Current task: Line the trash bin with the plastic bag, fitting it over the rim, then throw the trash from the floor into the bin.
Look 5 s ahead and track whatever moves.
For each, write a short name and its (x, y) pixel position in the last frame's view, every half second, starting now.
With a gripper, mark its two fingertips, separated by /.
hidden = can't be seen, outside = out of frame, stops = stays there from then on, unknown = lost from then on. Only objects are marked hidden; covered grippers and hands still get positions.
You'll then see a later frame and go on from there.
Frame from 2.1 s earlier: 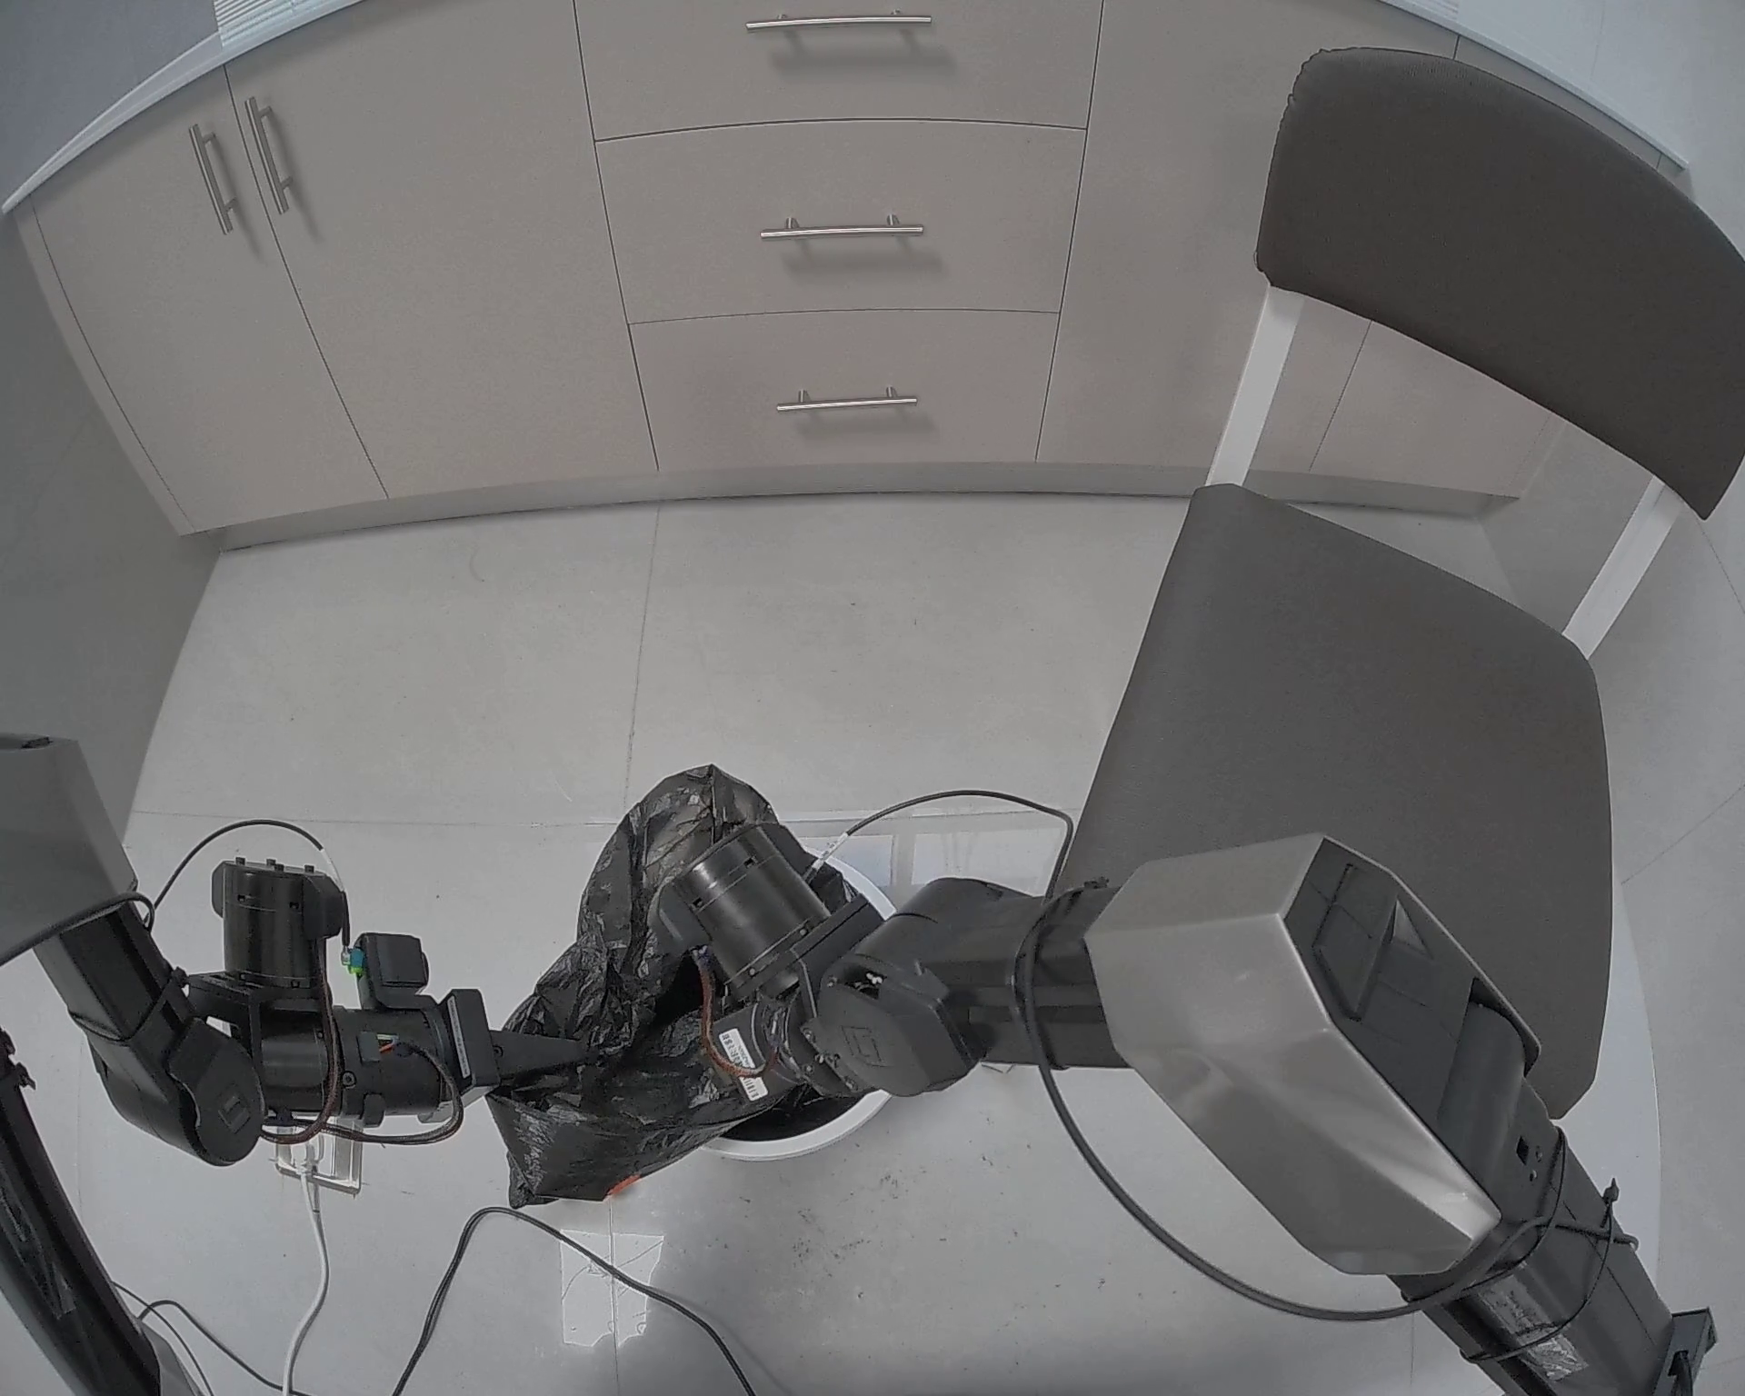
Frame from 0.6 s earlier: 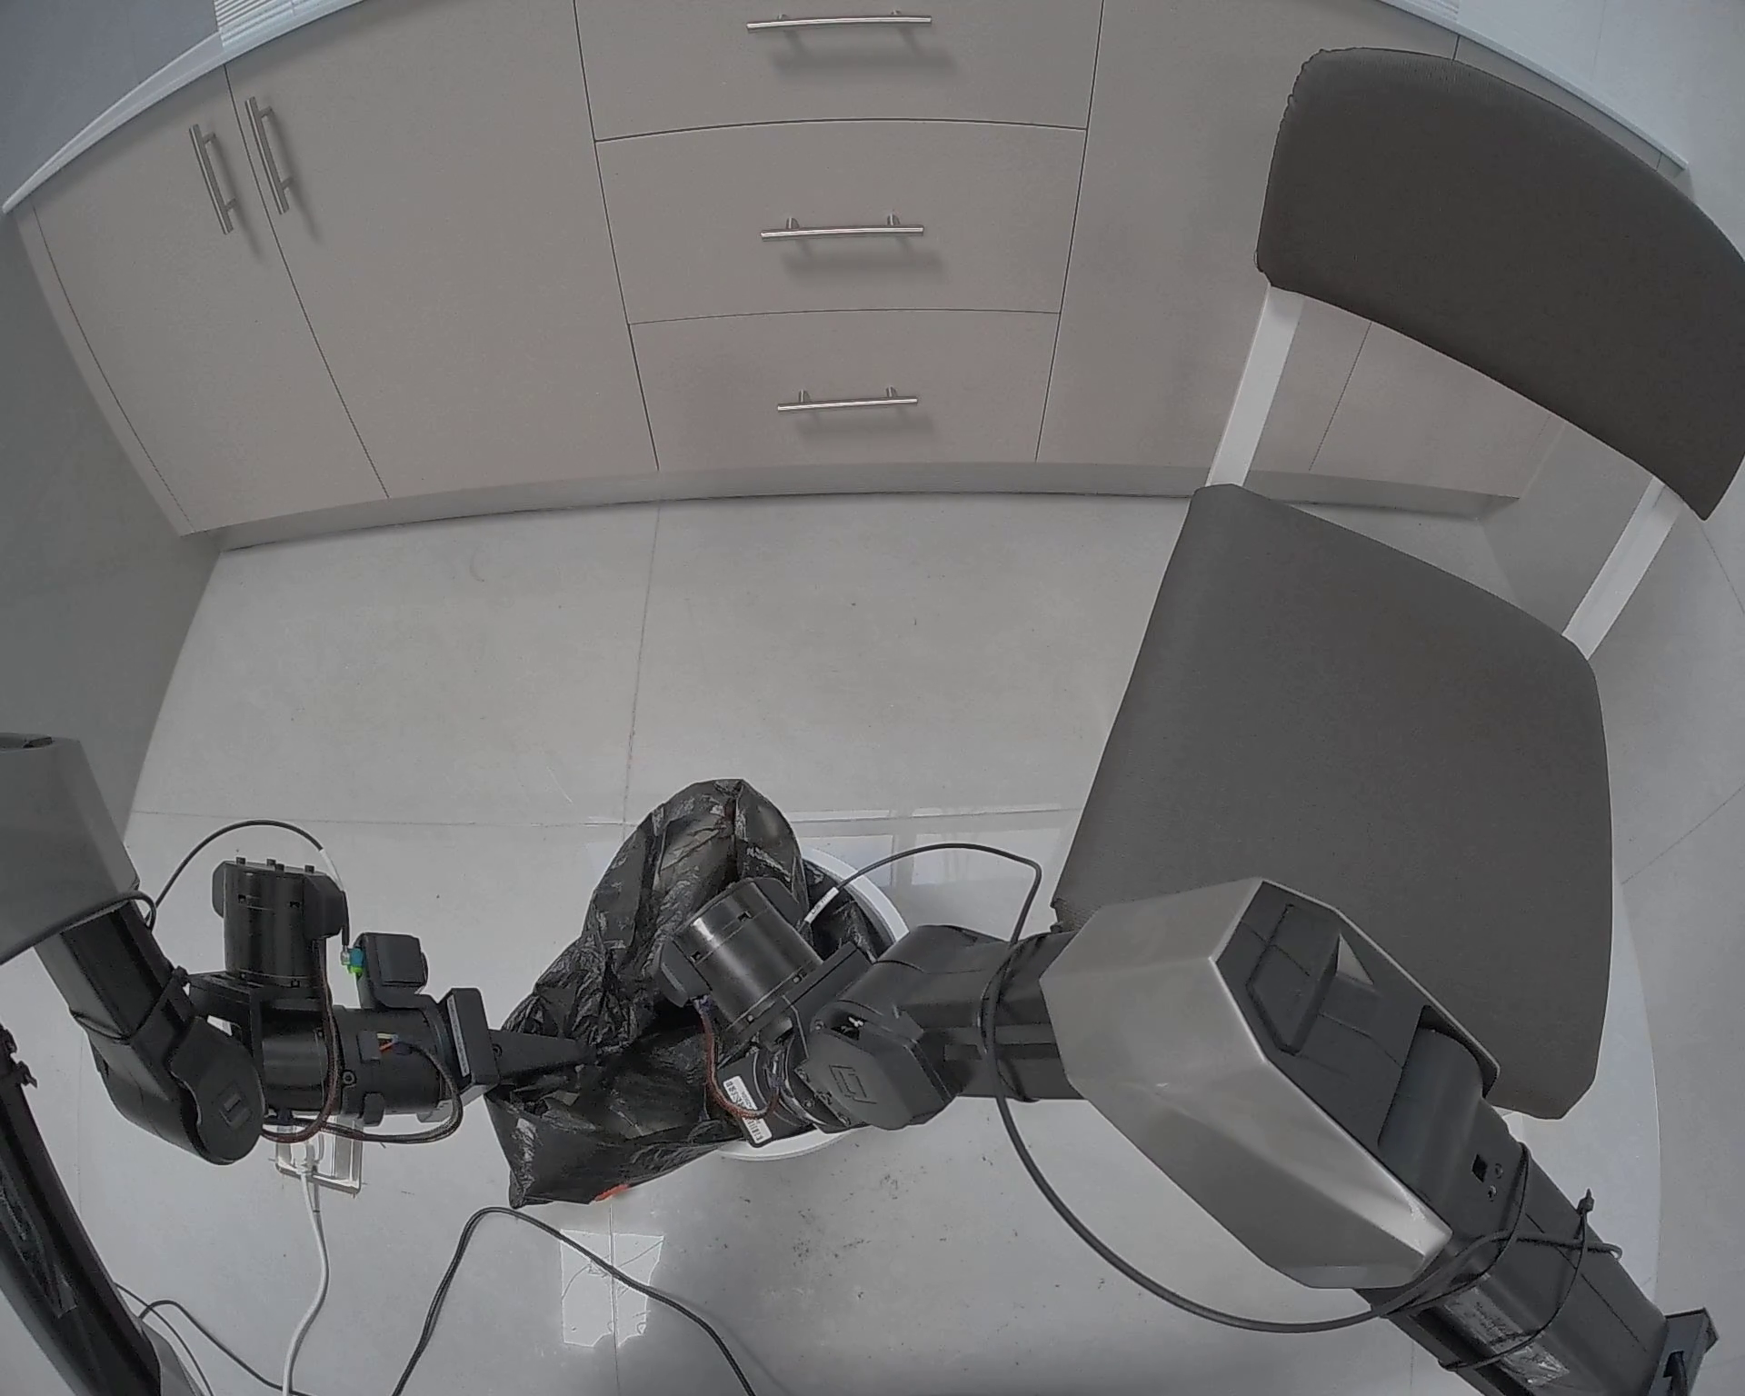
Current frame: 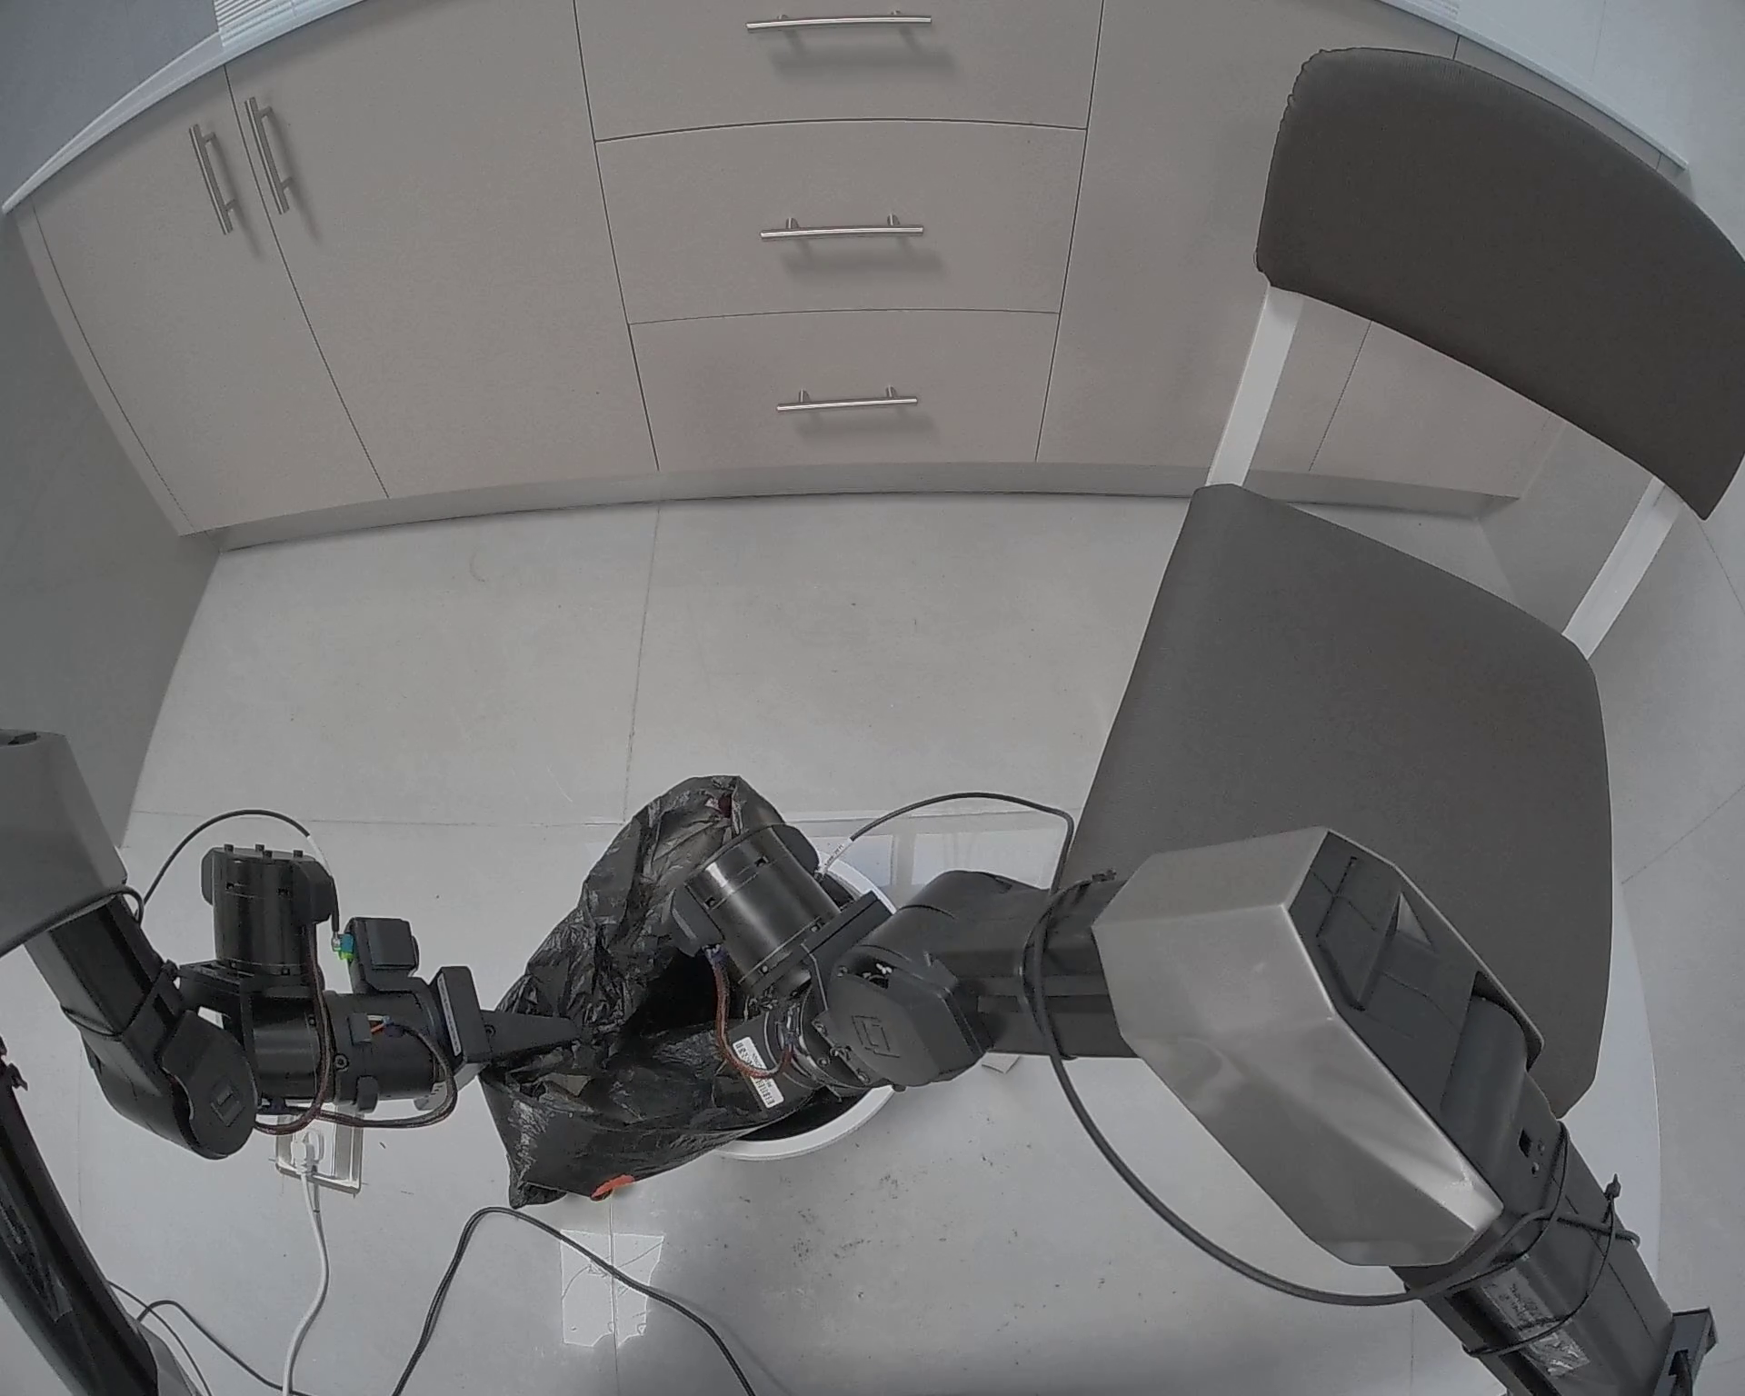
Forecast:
robot's right gripper: (801, 1032)/(806, 1029) (746, 1034)/(848, 974) (730, 1025)/(859, 954) (734, 1012)/(864, 944) (756, 1022)/(886, 960) (780, 1038)/(918, 1011) (739, 1034)/(884, 1029) (734, 1039)/(875, 1045) (746, 1078)/(830, 1080) (790, 1085)/(797, 1085) (824, 1079)/(831, 1079)

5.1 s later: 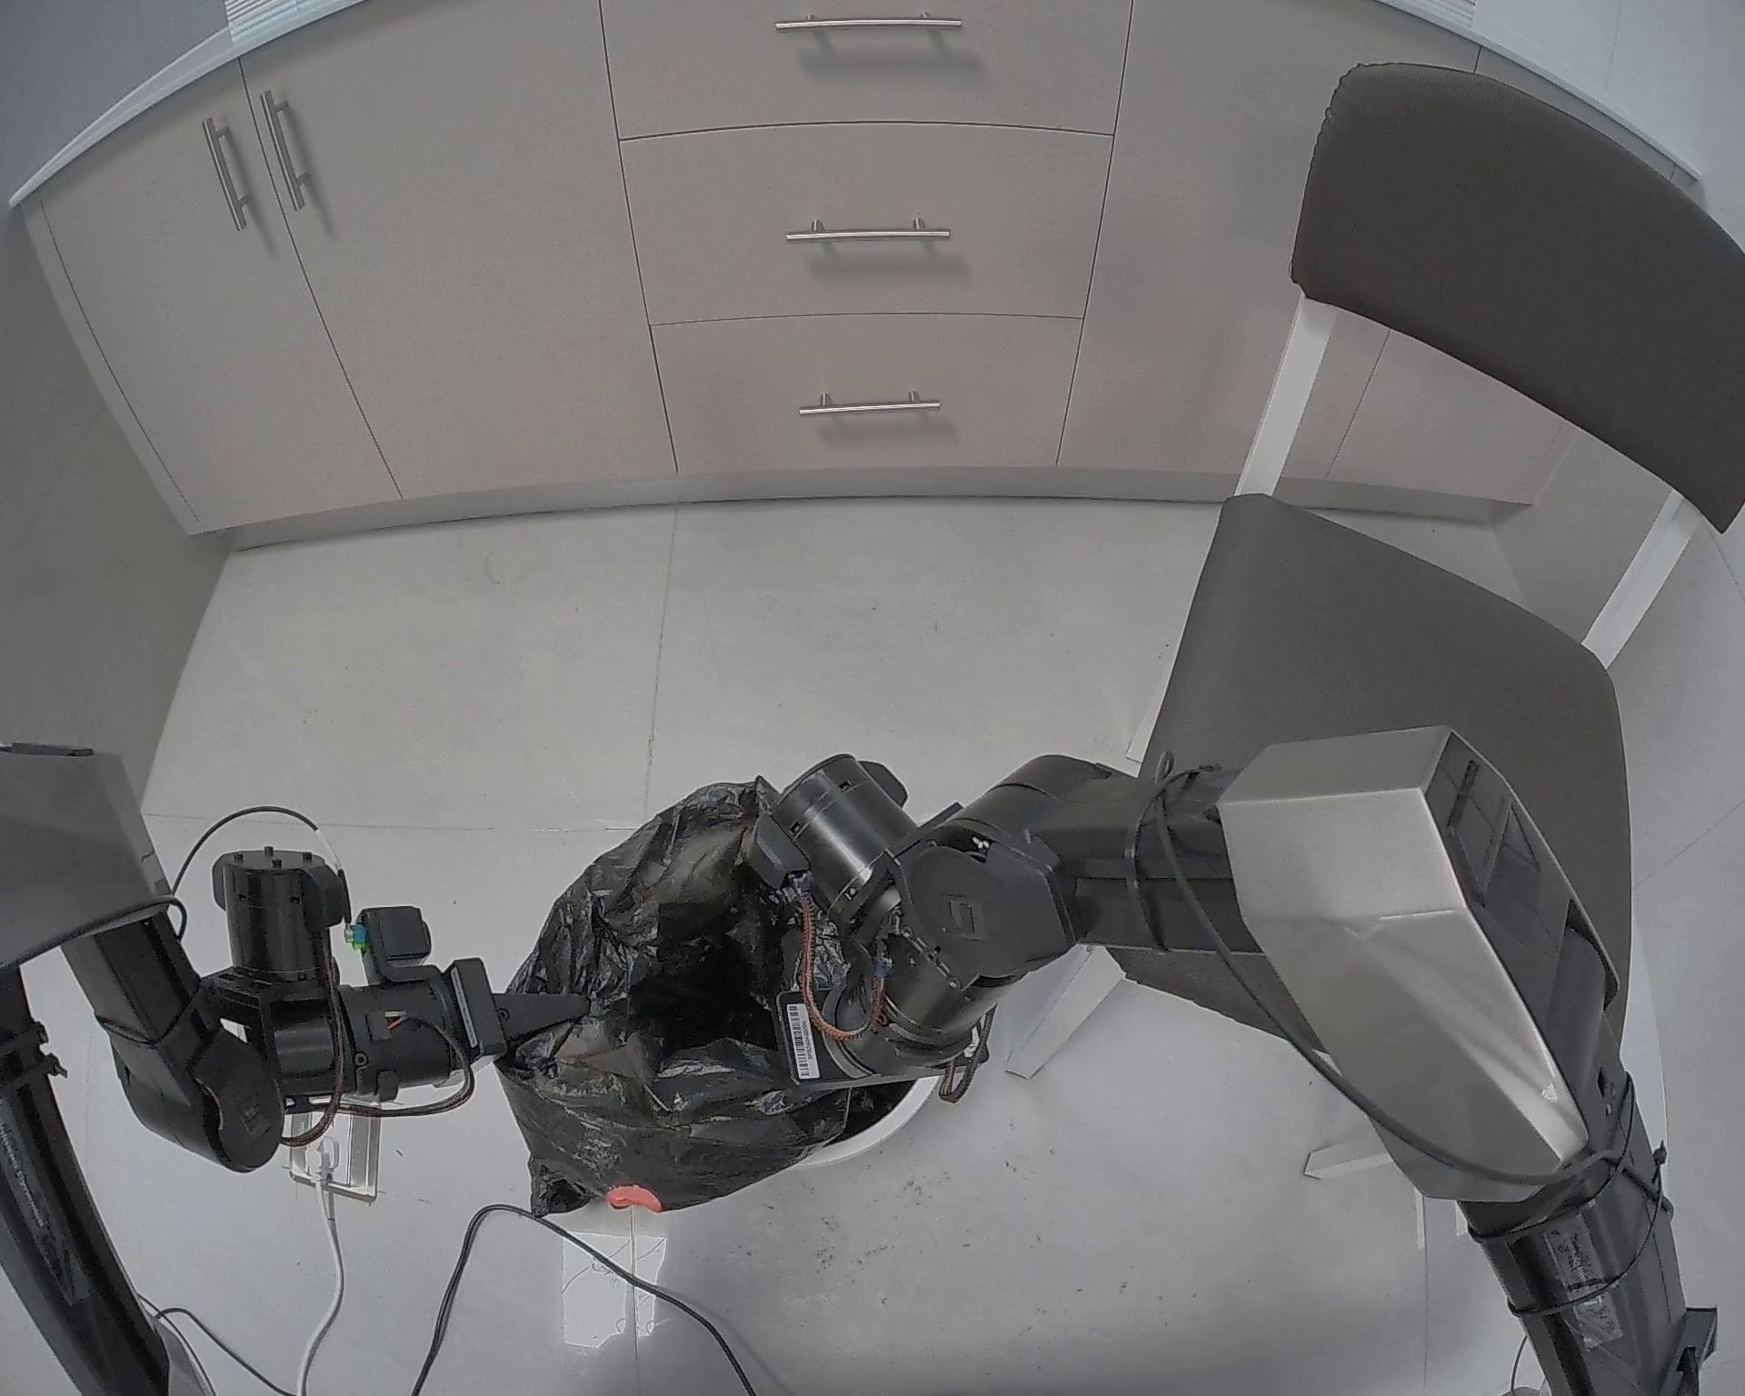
black plastic bag: (698, 1006) (739, 998) (761, 989) (772, 984) (773, 996) (771, 1012) (760, 1019) (756, 1014) stops
robot's left gripper: (584, 1011)/(586, 1010) (641, 1028)/(644, 1027) (628, 1023)/(632, 1022) (626, 1009)/(631, 1009) (627, 1042)/(631, 1042) (613, 1044)/(617, 1044) (600, 1035)/(605, 1035) (596, 1007)/(601, 1007) (602, 998)/(608, 998) (590, 998)/(602, 998) (545, 994)/(656, 993)
robot's right gripper: (831, 1077)/(839, 1076) (909, 1078)/(916, 1075) (943, 1071)/(949, 1067) (965, 1095)/(971, 1091) (967, 1112)/(973, 1107) (956, 1137)/(994, 1109) (914, 1164)/(1027, 1083) (897, 1134)/(1015, 1046) (895, 1122)/(1015, 1033) (894, 1115)/(1015, 1027) (869, 1101)/(992, 1015)

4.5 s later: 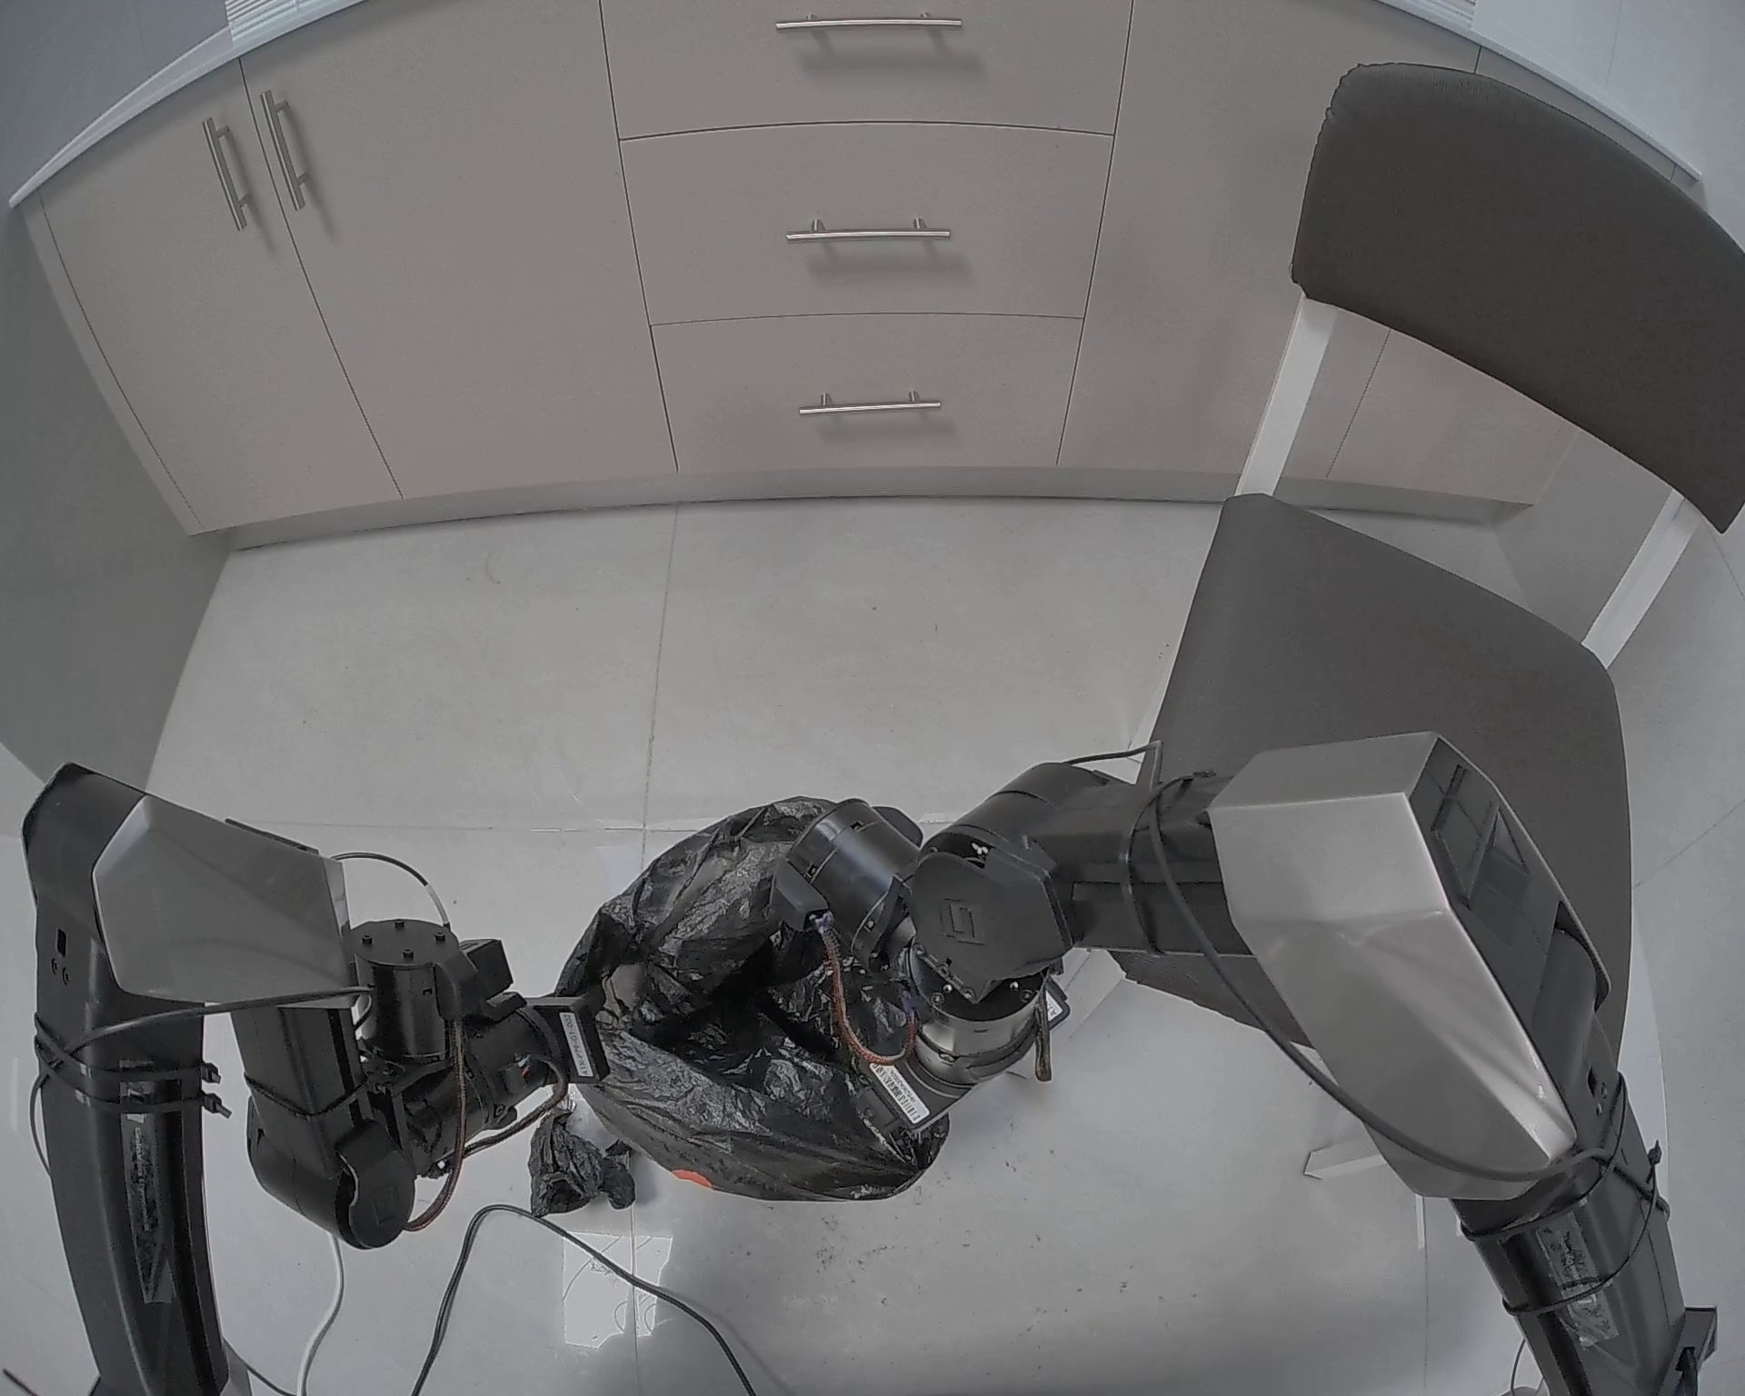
black plastic bag: (753, 1006) (752, 1006) (751, 1006) (750, 1006) (752, 1004) (755, 1001) (760, 992) (766, 981) (772, 971) (780, 972) (789, 973)
white round trash bin: (772, 1017) (774, 1018) (777, 1019) (780, 1020) (780, 1020) (780, 1020) (783, 1013) (787, 1004) (791, 995) stops
robot's left gripper: (590, 998)/(602, 998) (545, 994)/(656, 993) (552, 969)/(662, 965) (561, 931)/(669, 921) (562, 905)/(669, 892) (567, 890)/(674, 876) (567, 893)/(673, 879) (565, 892)/(671, 876) (568, 862)/(673, 844) (576, 852)/(679, 833) (578, 875)/(680, 856)
robot's right gripper: (894, 1115)/(1015, 1027) (869, 1101)/(992, 1015) (804, 1054)/(925, 978) (798, 965)/(915, 889) (820, 923)/(926, 841) (859, 899)/(965, 822) (892, 874)/(999, 802) (894, 864)/(1002, 792) (915, 842)/(1024, 774) (949, 842)/(1057, 777) (974, 860)/(1078, 798)

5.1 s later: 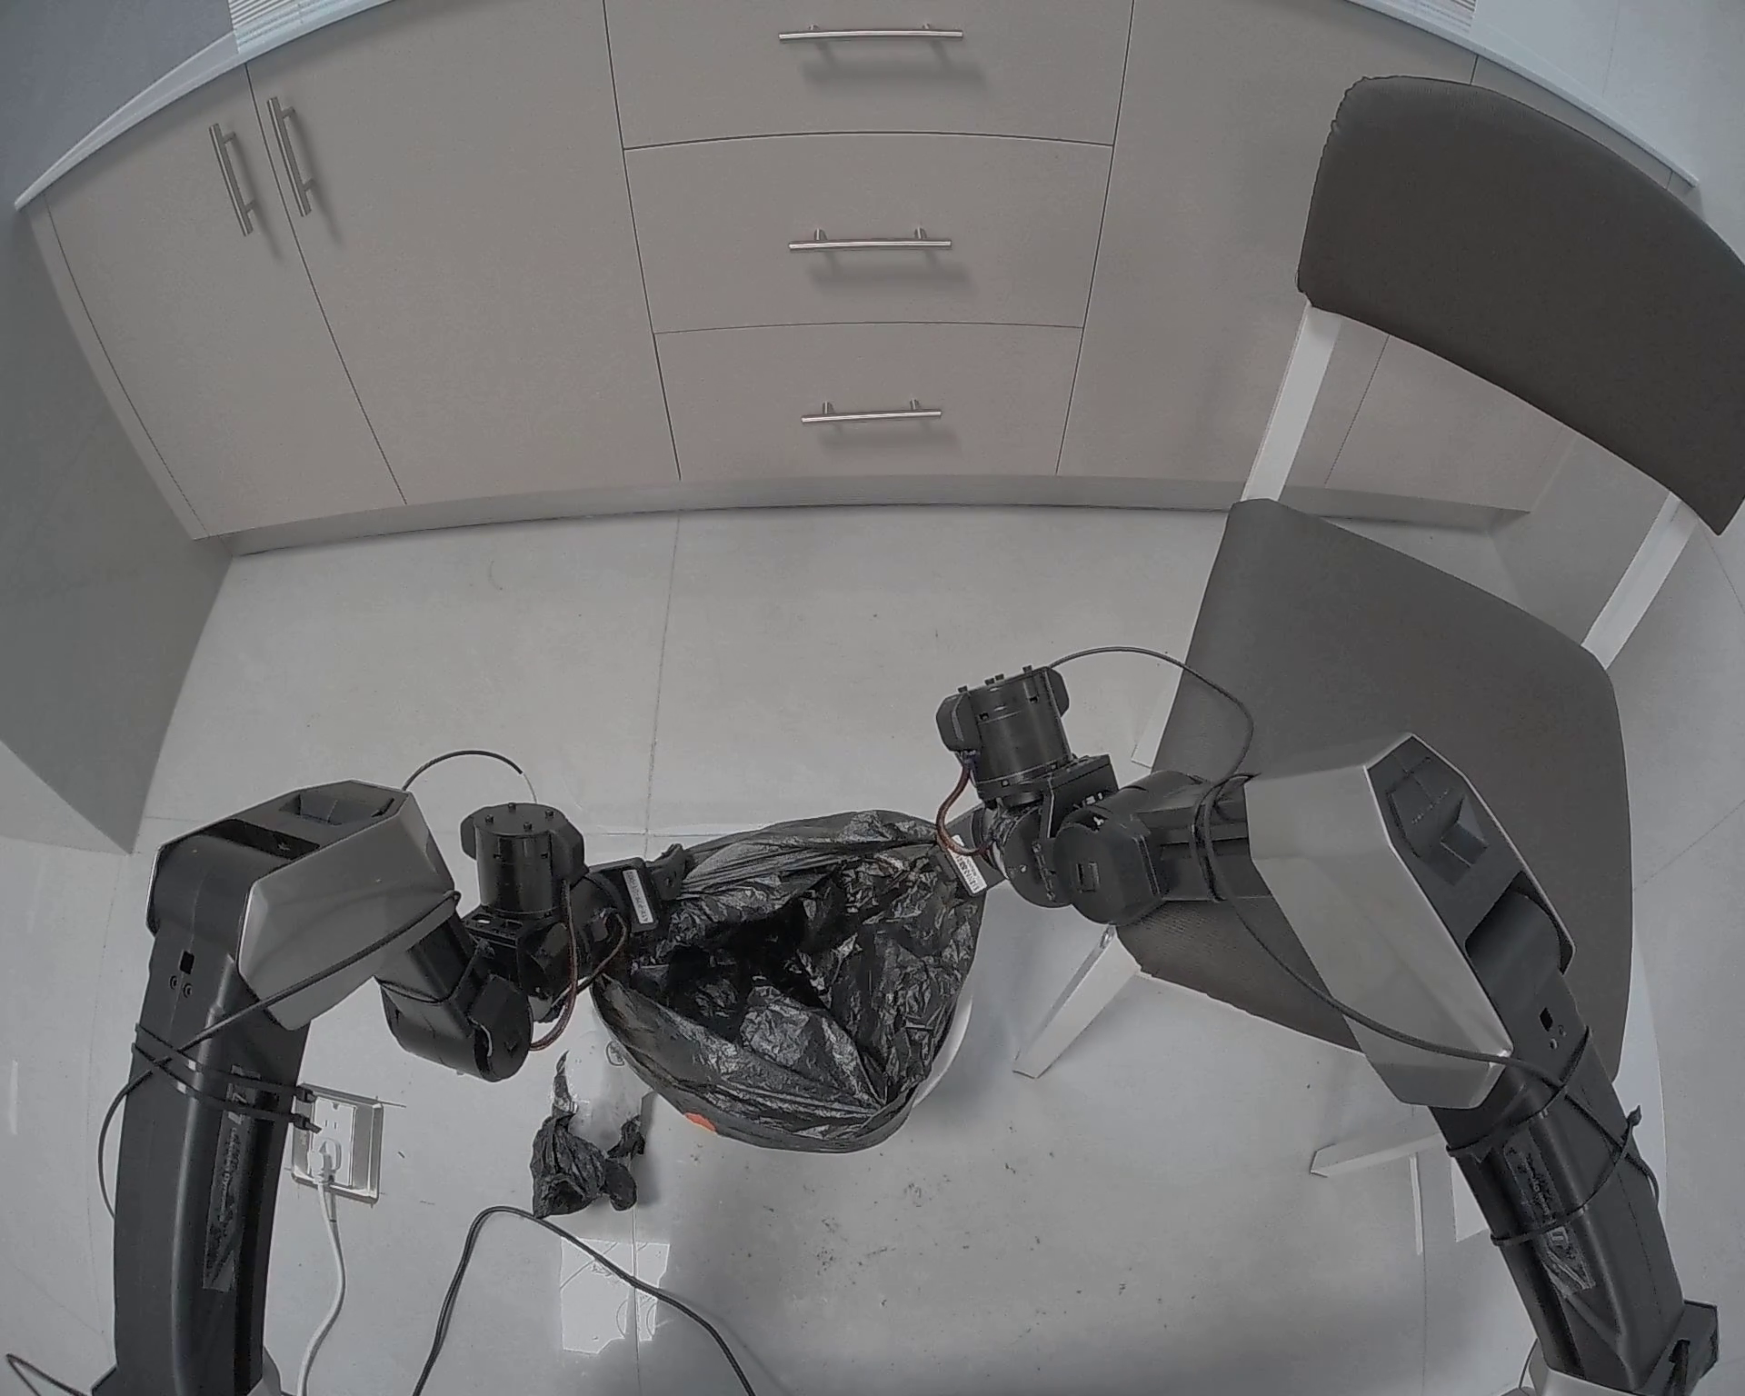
robot's right gripper: (978, 863)/(1081, 801) (980, 865)/(1082, 800) (942, 868)/(1047, 791) (913, 904)/(1017, 814) (911, 973)/(1007, 868) (953, 1041)/(1036, 926) (963, 1077)/(1040, 963) (956, 1067)/(1035, 961) (962, 1043)/(1045, 940) (936, 982)/(1029, 875) (896, 934)/(998, 838)

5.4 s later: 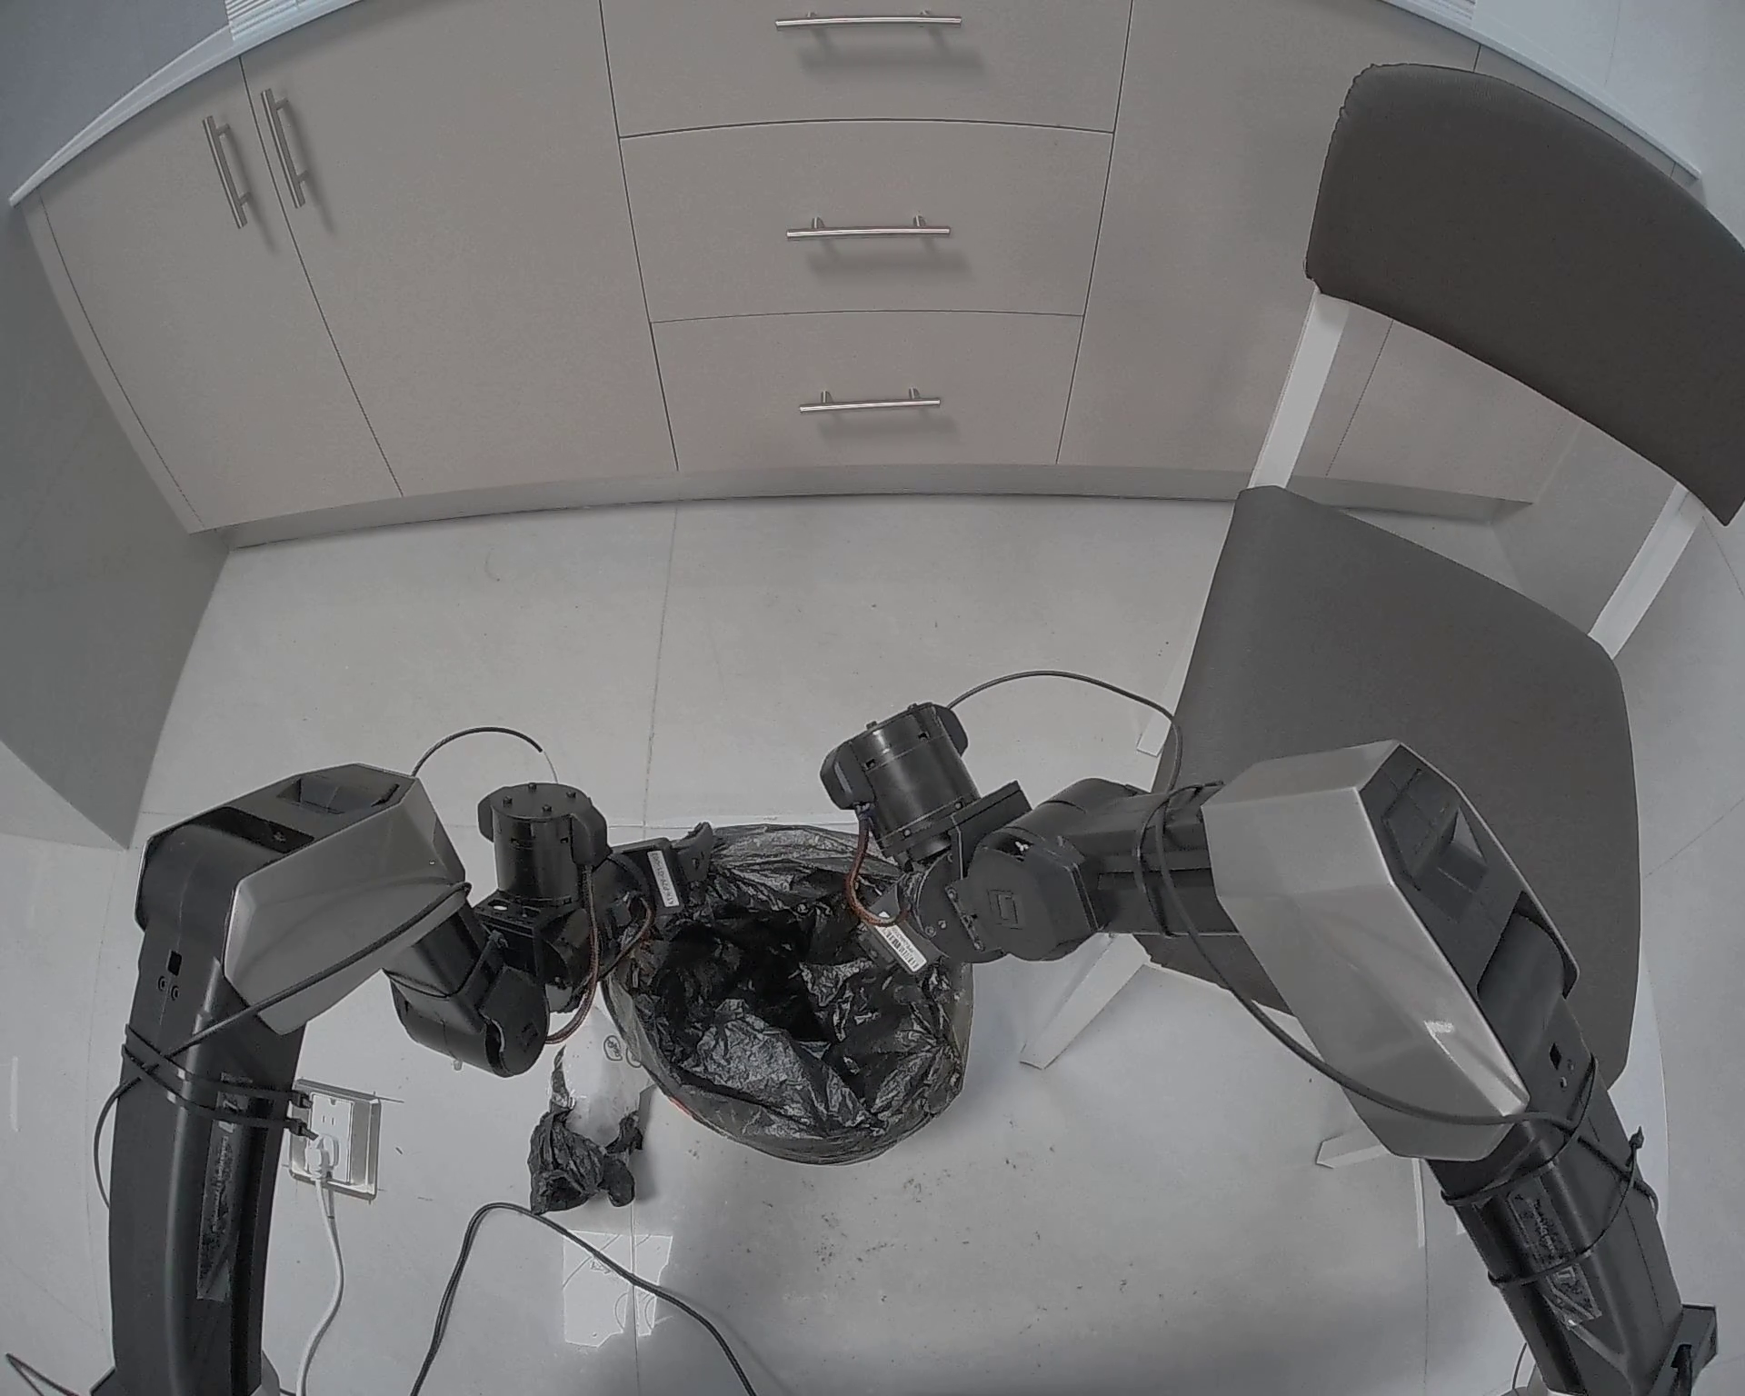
white round trash bin: (791, 990) (791, 990) (786, 996) (774, 1009) (768, 1014) (766, 1014) (763, 1014) (763, 1014) (766, 988) stops
robot's left gripper: (601, 855)/(707, 836) (609, 856)/(715, 837) (611, 855)/(718, 837) (609, 855)/(716, 835) (601, 857)/(708, 833) (593, 841)/(706, 817) (621, 882)/(736, 876) (608, 893)/(724, 903) (591, 861)/(707, 864) (597, 839)/(716, 837) (599, 842)/(717, 838)
robot's right gripper: (892, 922)/(994, 834) (926, 887)/(1031, 804) (953, 891)/(1055, 810) (945, 942)/(1041, 859) (937, 940)/(1032, 855) (894, 892)/(999, 802) (844, 958)/(942, 863) (893, 987)/(984, 898) (915, 973)/(1006, 890) (871, 955)/(967, 868) (767, 980)/(866, 880)

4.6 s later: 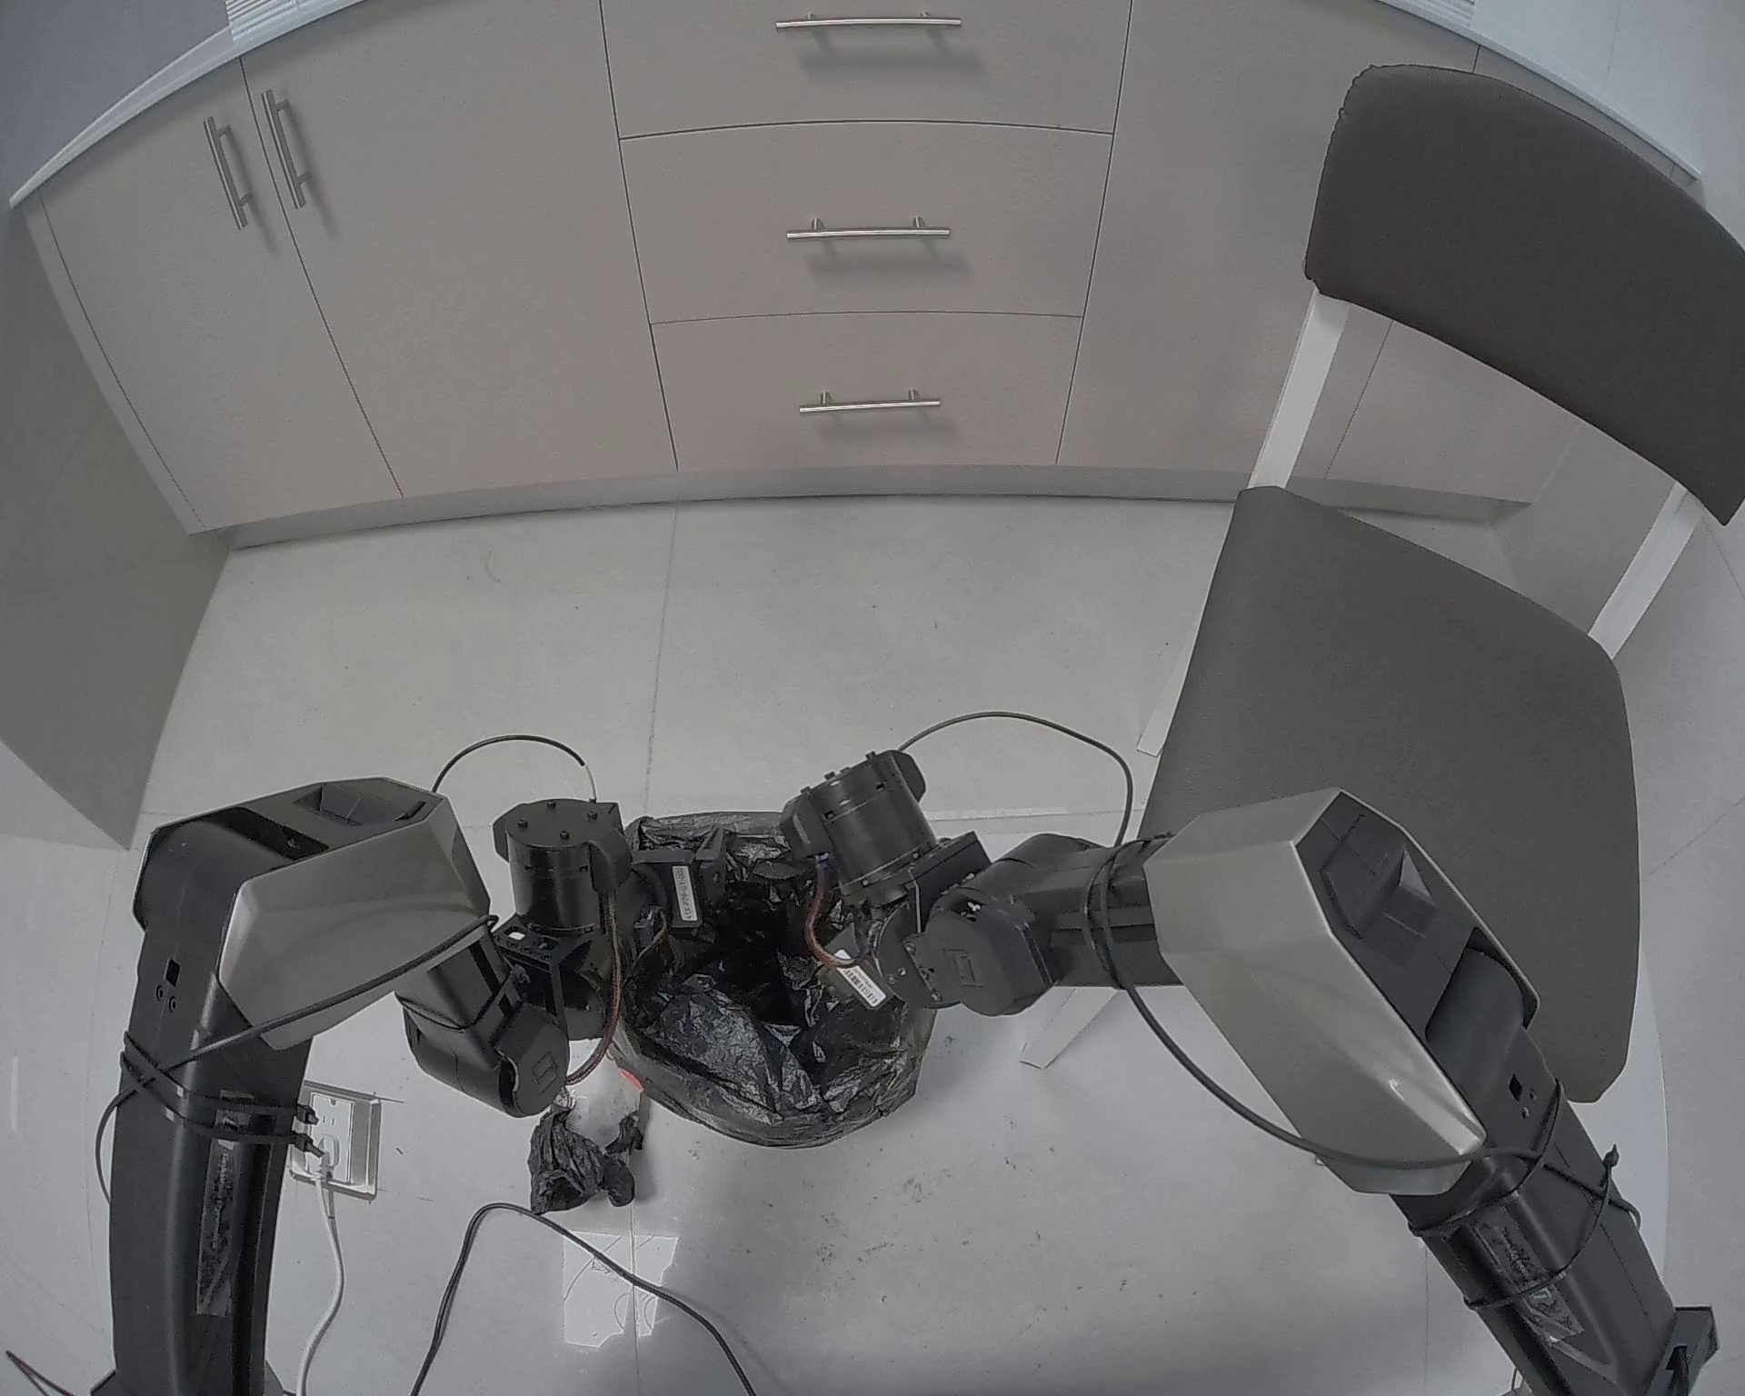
robot's left gripper: (598, 838)/(717, 836) (600, 844)/(717, 840) (602, 845)/(719, 841) (587, 798)/(708, 791) (490, 766)/(616, 751) (402, 839)/(527, 829) (401, 961)/(527, 957) (406, 1018)/(531, 1010) (421, 868)/(533, 830) (438, 753)/(535, 710) (490, 1098)/(583, 1077)
robot's right gripper: (845, 953)/(943, 863) (756, 996)/(853, 895) (736, 1071)/(822, 969) (742, 1079)/(826, 980) (745, 917)/(858, 813) (1017, 932)/(1153, 821) (1412, 861)/(1575, 837) (1702, 612)/outside outside outside outside

